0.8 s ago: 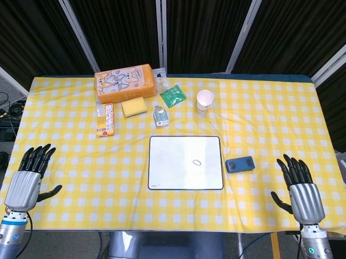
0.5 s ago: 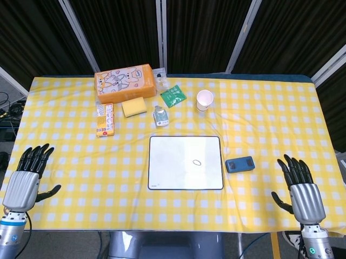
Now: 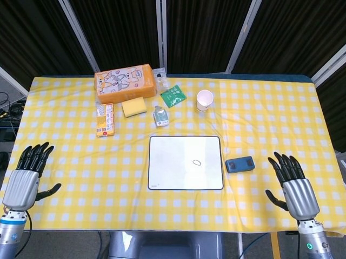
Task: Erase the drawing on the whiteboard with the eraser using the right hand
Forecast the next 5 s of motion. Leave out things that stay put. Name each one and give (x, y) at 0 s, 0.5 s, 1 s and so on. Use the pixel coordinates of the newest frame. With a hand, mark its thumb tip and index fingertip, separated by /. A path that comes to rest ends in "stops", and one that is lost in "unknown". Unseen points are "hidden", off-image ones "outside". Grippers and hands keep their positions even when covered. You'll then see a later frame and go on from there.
blue whiteboard eraser: (240, 165) (240, 165) (240, 165) (240, 165) (240, 165) (241, 166) (240, 164) (220, 161) (191, 165) (179, 166) (179, 164)
right robot hand: (267, 190)/(268, 158) (257, 188)/(252, 160) (247, 182)/(240, 157) (237, 177)/(231, 157) (237, 174)/(232, 158) (238, 173)/(235, 159) (237, 170)/(234, 157) (216, 168)/(215, 153) (187, 173)/(184, 157) (175, 173)/(173, 158) (175, 171)/(174, 156)

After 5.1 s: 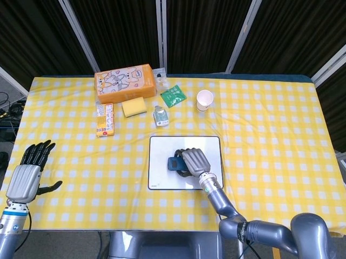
blue whiteboard eraser: (182, 164) (193, 161) (174, 174) (189, 163) (203, 155) (197, 160) (183, 167) (189, 164) (194, 164) (189, 168) (199, 163)
right robot hand: (177, 171)/(176, 156) (189, 168)/(188, 153) (170, 181)/(168, 166) (185, 170)/(183, 155) (199, 162)/(198, 146) (193, 167)/(192, 152) (179, 174)/(177, 159) (185, 171)/(184, 155) (190, 171)/(189, 155) (185, 175)/(184, 160) (194, 169)/(194, 154)

